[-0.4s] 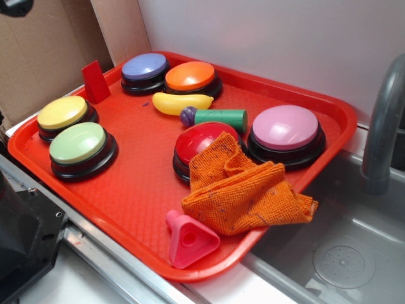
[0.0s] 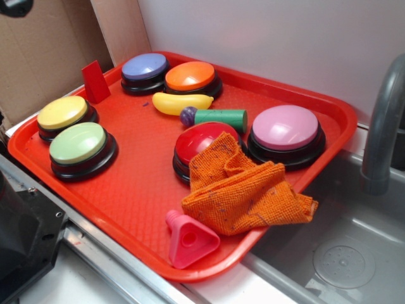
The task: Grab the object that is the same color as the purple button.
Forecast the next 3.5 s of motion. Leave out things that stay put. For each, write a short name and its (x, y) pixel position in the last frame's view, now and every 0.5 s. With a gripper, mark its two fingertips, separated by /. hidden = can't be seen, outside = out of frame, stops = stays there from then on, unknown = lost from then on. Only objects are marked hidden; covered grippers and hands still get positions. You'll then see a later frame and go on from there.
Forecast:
robot's right gripper: outside/(23, 20) (43, 27)/(80, 32) (92, 67)/(139, 64) (119, 96)/(167, 84) (148, 116)/(192, 100) (166, 124)/(209, 107) (177, 128)/(213, 112) (182, 126)/(208, 115)

